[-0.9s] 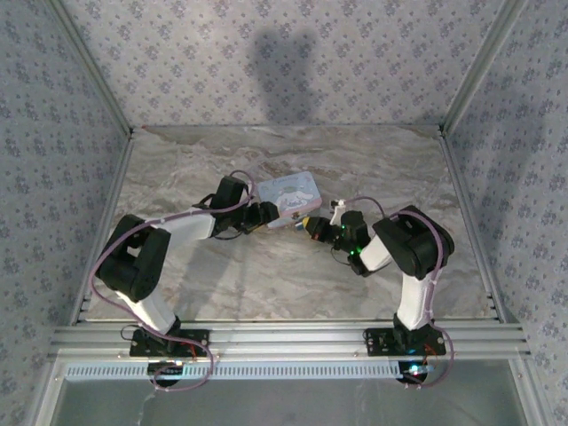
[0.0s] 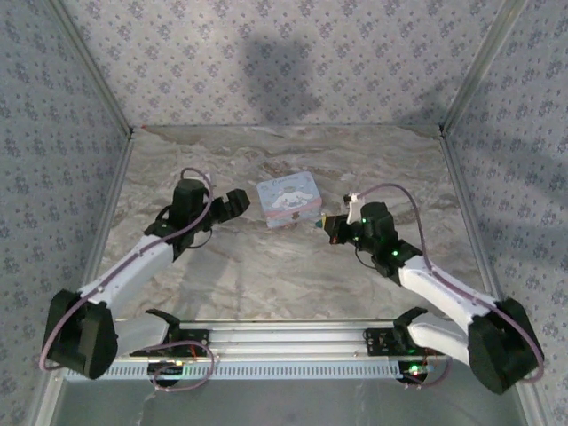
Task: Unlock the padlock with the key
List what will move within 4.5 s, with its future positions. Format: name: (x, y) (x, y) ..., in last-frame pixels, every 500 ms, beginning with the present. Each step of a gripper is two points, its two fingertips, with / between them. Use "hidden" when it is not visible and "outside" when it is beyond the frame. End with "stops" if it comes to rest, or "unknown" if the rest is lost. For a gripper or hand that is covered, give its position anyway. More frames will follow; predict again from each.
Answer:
small blue padlock with key: (322, 225) (332, 264) (335, 285) stops
robot's left gripper: (224, 206)/(246, 197) (205, 212)/(230, 201) (205, 214)/(229, 203) (205, 214)/(230, 204) (203, 214)/(228, 203) (161, 195)/(190, 182) (146, 214)/(177, 204) (156, 213)/(187, 208) (165, 209)/(194, 208) (165, 203)/(194, 201)
robot's right gripper: (324, 219)/(324, 219) (335, 257)/(335, 257) (337, 276)/(337, 276) (334, 272)/(334, 272) (334, 267)/(340, 266) (352, 219)/(376, 218) (379, 216)/(412, 220) (379, 210)/(410, 211) (377, 200)/(407, 201) (376, 200)/(406, 201)

